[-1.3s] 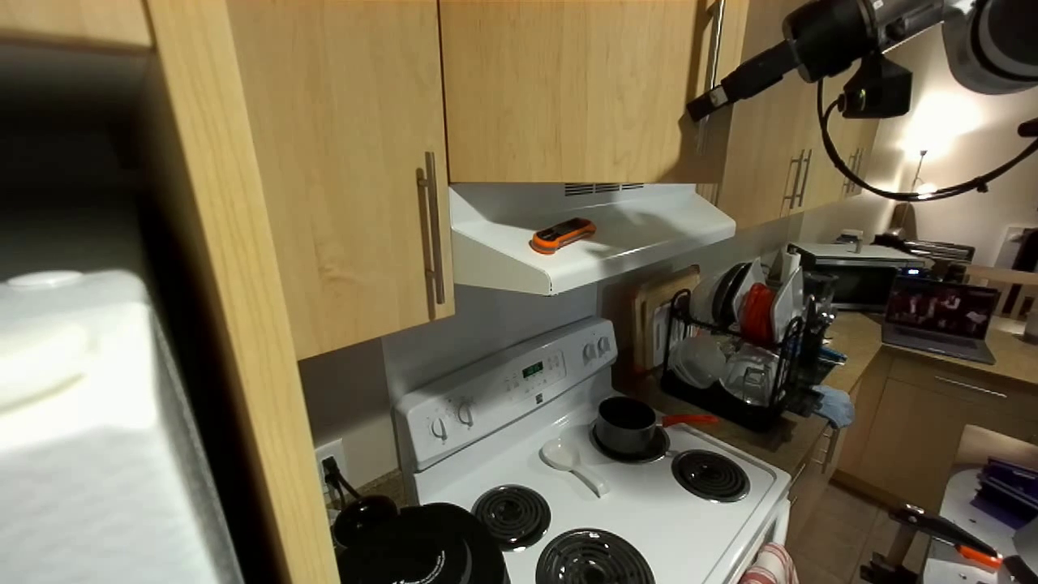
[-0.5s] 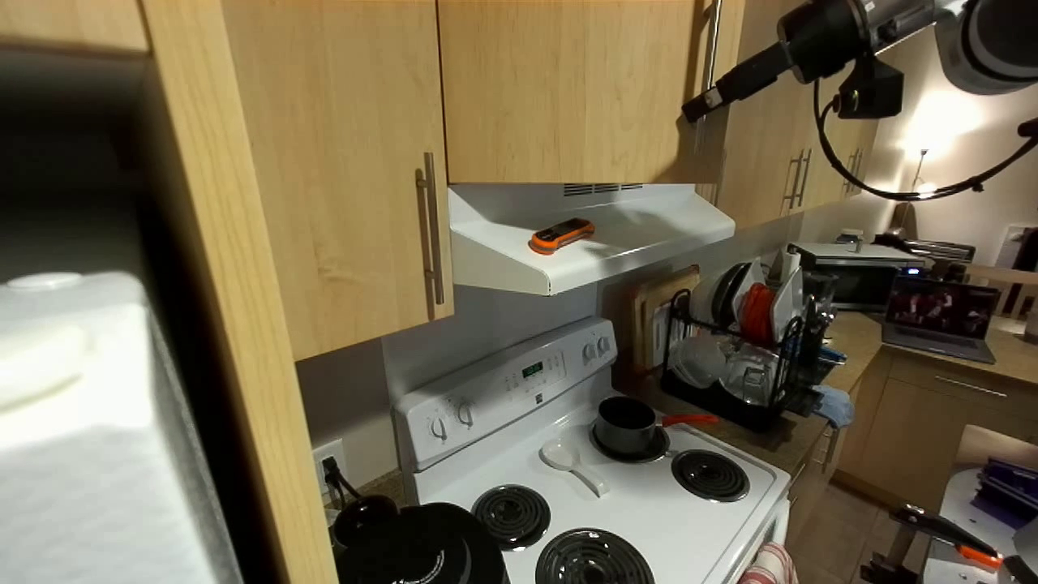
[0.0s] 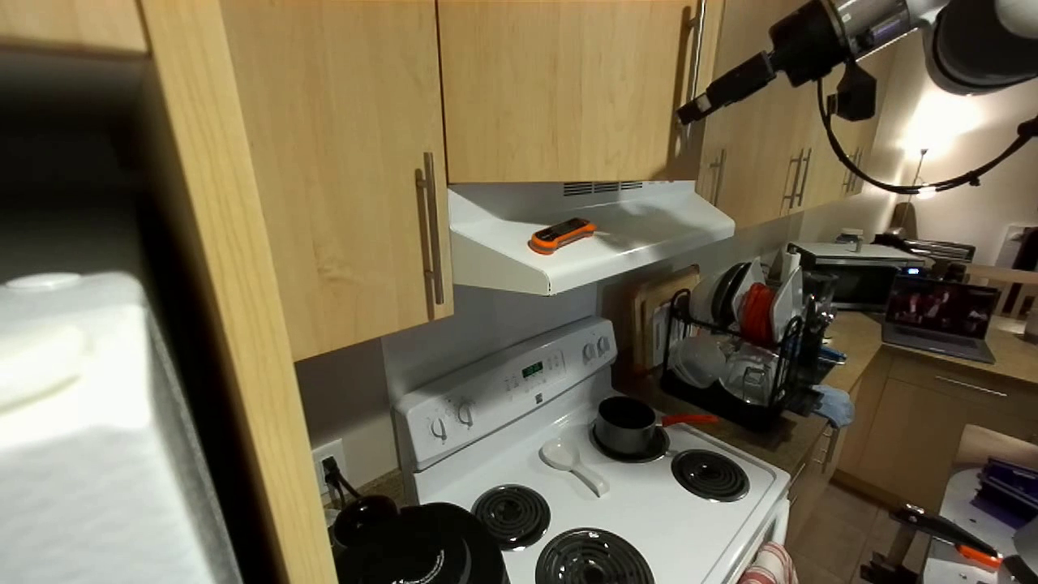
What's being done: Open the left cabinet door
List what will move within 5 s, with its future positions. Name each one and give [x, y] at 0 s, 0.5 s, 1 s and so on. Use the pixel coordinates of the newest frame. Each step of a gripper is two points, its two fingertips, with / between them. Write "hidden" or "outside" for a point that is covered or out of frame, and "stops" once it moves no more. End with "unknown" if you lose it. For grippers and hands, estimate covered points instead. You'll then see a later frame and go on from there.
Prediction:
light wooden cabinet door: [576, 88] [561, 87] [546, 86] [533, 86] stops
gripper: [693, 117]/[681, 119] [695, 119]/[681, 123] [694, 132]/[682, 134] [694, 132]/[682, 134] [694, 132]/[682, 134] [694, 132]/[682, 134] [694, 132]/[682, 134] [694, 132]/[682, 134] [695, 133]/[684, 133] [713, 140]/[697, 136] [705, 160]/[689, 150]

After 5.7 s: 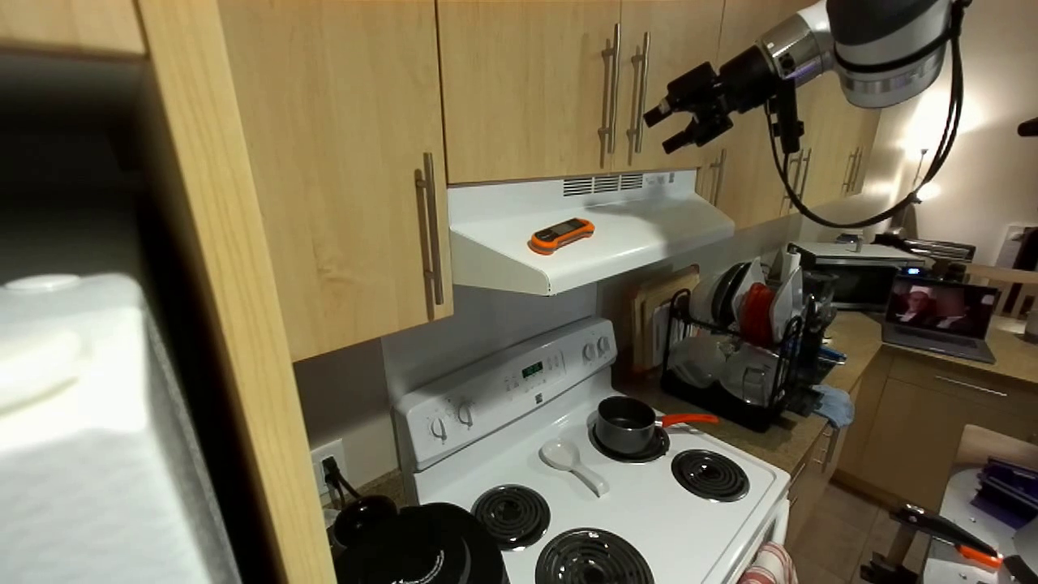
gripper: [664, 149]/[647, 123] [657, 148]/[639, 132] [664, 133]/[648, 130] [669, 119]/[655, 124] [679, 100]/[663, 108] [676, 95]/[659, 102] [654, 95]/[638, 101] [643, 98]/[627, 104] [636, 94]/[619, 100] [627, 93]/[612, 97] [622, 102]/[616, 103]

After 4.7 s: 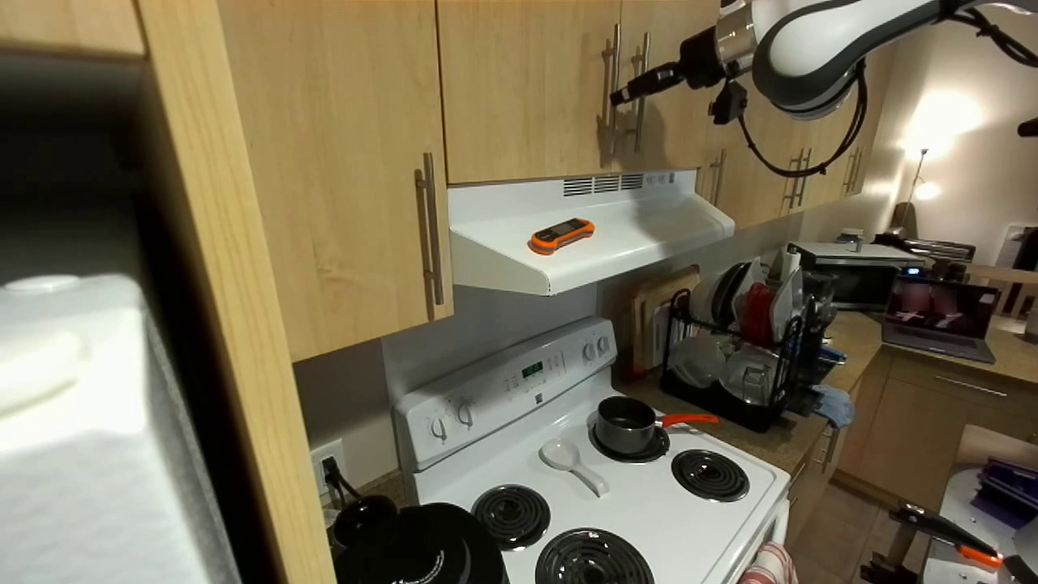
gripper: [623, 98]/[612, 101] [619, 103]/[618, 103] [642, 89]/[641, 89] [659, 82]/[650, 80] [663, 82]/[651, 79] [665, 87]/[649, 83] [648, 83]/[631, 78] [641, 82]/[624, 76] [636, 97]/[618, 90] [623, 111]/[609, 105] [610, 110]/[604, 107]

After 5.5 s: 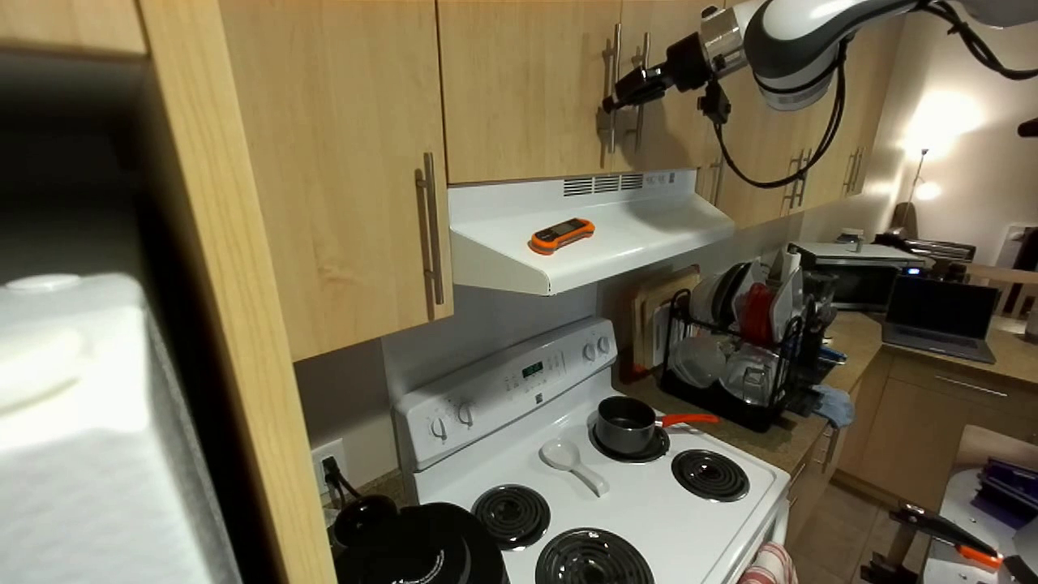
light wooden cabinet door: [529, 86] [532, 86] [539, 86] [546, 87] [554, 87] [559, 88] [563, 88] stops
gripper: [606, 108]/[603, 107] [610, 108]/[608, 107] [623, 107]/[621, 106] [636, 105]/[634, 104] [647, 104]/[646, 102] [657, 102]/[657, 100] [661, 101]/[661, 99] [663, 100]/[663, 99] stops

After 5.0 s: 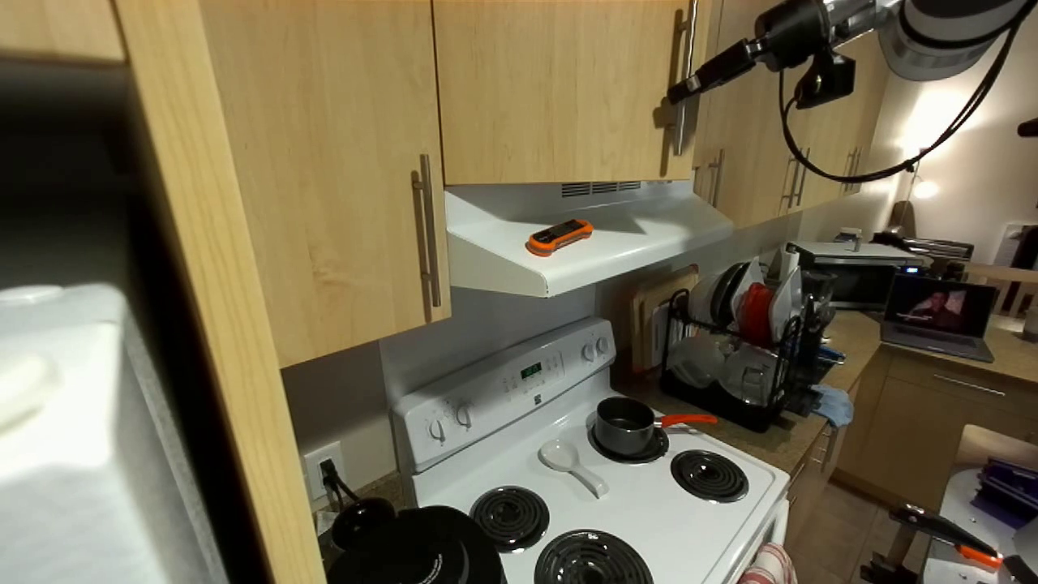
light wooden cabinet door: [571, 88] [571, 88] [571, 88] [572, 88] [573, 88] [576, 88] [584, 89] stops
gripper: [670, 99]/[670, 97] [670, 98]/[670, 97] [670, 98]/[670, 97] [670, 99]/[671, 98] [671, 98]/[671, 97] [679, 96]/[678, 95] [688, 93]/[686, 92] [693, 88]/[690, 87] [693, 82]/[688, 81] [684, 74]/[676, 74] [669, 67]/[631, 70]

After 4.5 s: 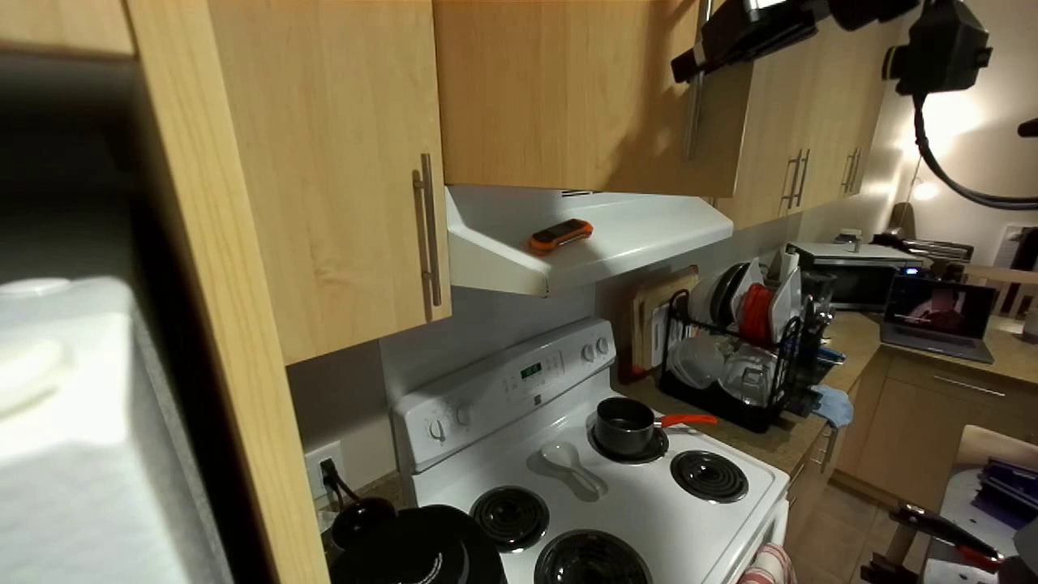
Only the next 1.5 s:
gripper: [685, 74]/[677, 74] [669, 67]/[633, 70] [674, 69]/[612, 71] [676, 69]/[615, 70]

